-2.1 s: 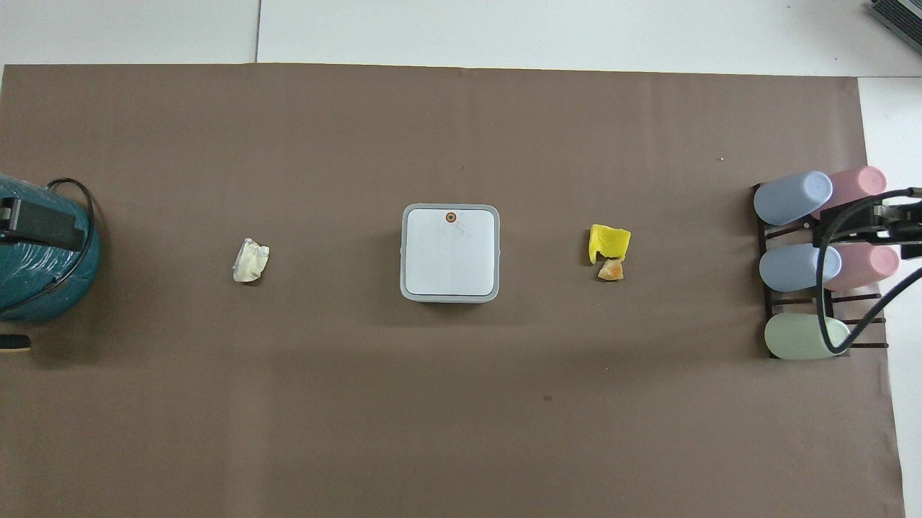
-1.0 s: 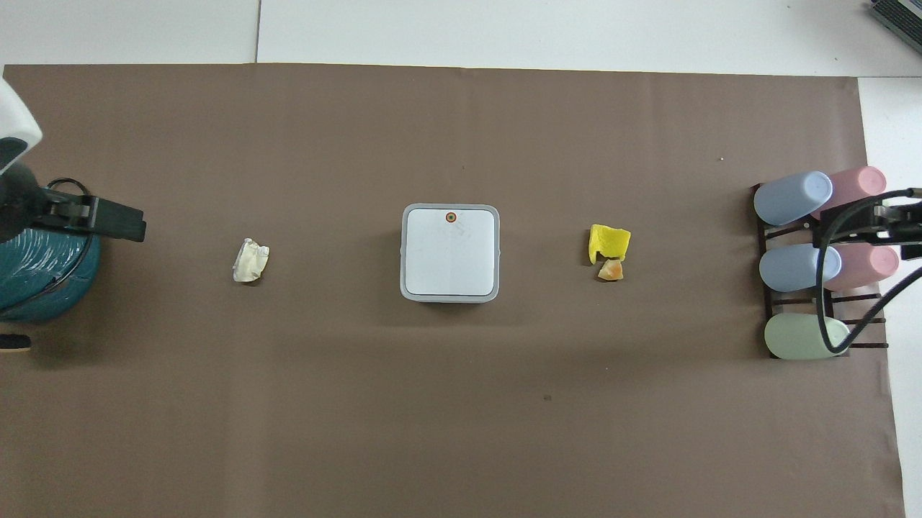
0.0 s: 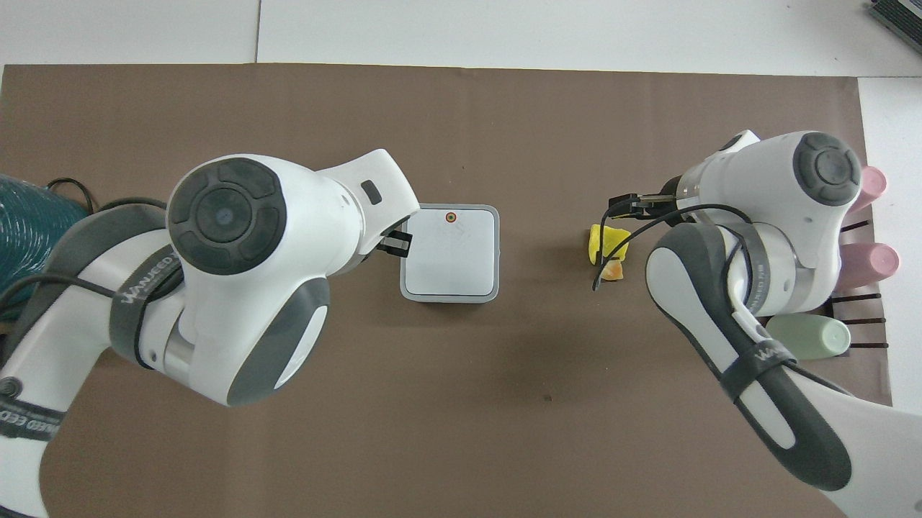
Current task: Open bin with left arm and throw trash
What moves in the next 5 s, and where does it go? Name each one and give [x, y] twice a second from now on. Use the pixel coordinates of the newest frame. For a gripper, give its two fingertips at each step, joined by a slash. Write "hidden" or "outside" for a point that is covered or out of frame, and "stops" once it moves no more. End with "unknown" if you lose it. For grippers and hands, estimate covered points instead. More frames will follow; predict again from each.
white bin lid: [449, 252] [449, 252] [449, 252] [449, 252] [449, 252] [449, 263] [449, 281] stops
yellow scrap: [609, 242] [609, 244] [610, 251] [614, 255] [644, 236] [624, 230] [573, 234] [461, 232] [435, 252] [437, 259] [436, 260]
robot's left gripper: [368, 231]/[367, 230] [424, 224]/[424, 224] [450, 211]/[449, 211] [451, 211]/[450, 211] [440, 222]/[439, 222] [382, 266]/[381, 266] [308, 250]/[307, 250] [271, 236]/[236, 232] [257, 261]/[206, 253] [263, 264]/[225, 257] [248, 249]/[246, 249]
robot's right gripper: [671, 213]/[619, 212] [640, 226]/[593, 228] [638, 242]/[594, 244] [617, 246]/[611, 246] [638, 224]/[636, 224] [684, 224]/[682, 223] [589, 225]/[587, 224] [464, 219]/[463, 218] [450, 245]/[434, 235] [469, 250]/[424, 221] [590, 181]/[539, 157]

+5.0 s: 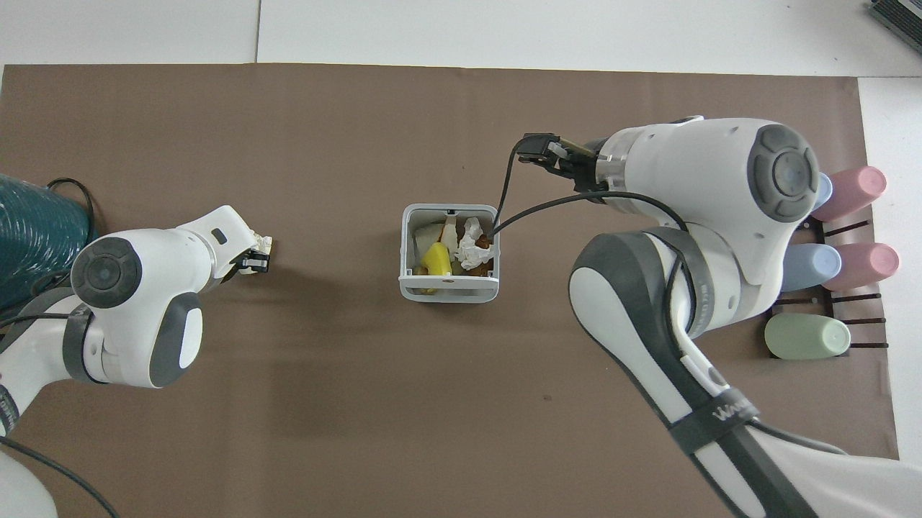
crumpled white paper: [256, 252] [289, 211] [384, 209] [450, 243] [455, 253] [455, 250] [455, 250] [455, 250] [456, 254] [458, 260] [460, 262]
small orange scrap: hidden [618, 275] [618, 275] hidden [623, 276] [624, 270] [587, 224] [496, 217] [457, 237] [460, 250] [460, 255]
robot's left gripper: [248, 250]/[246, 249] [283, 209]/[280, 208] [384, 205]/[381, 205] [441, 232]/[422, 233] [424, 230]/[363, 235] [294, 221]/[229, 225] [159, 228]/[83, 225] [68, 221]/outside [53, 228]/outside [60, 256]/outside [63, 253]/outside
robot's right gripper: [587, 181]/[537, 156] [661, 228]/[608, 223] [658, 267]/[611, 268] [649, 276]/[614, 277] [641, 267]/[613, 267] [627, 265]/[624, 265] [607, 211]/[605, 211] [484, 194]/[481, 194] [462, 226]/[460, 225] [458, 240]/[456, 239] [454, 239]/[450, 238]

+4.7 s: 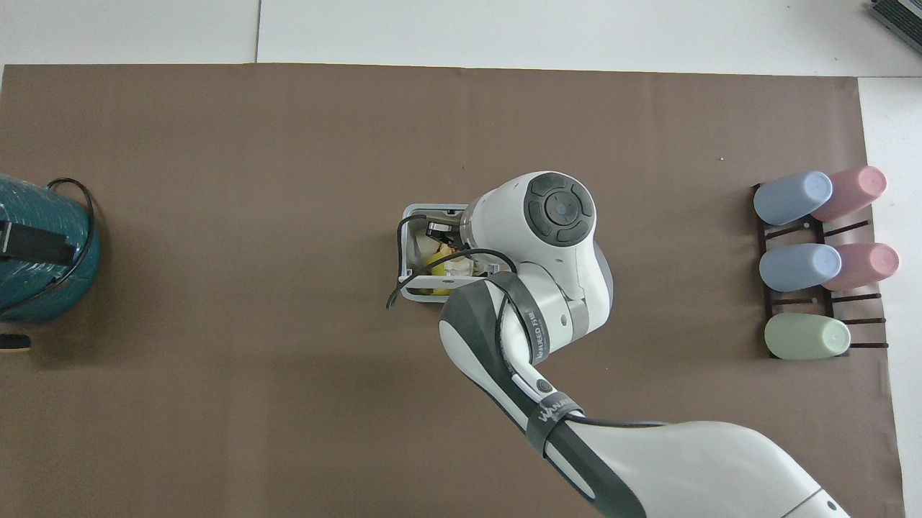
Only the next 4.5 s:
robot's right gripper: [455, 242]/[454, 241] [456, 238]/[441, 233] [467, 236]/[421, 222] [470, 236]/[419, 220] [535, 201]/[475, 182] [735, 184]/[665, 169] [893, 218]/[812, 209] outside/[850, 239] [910, 259]/[825, 248] [904, 264]/[819, 253]

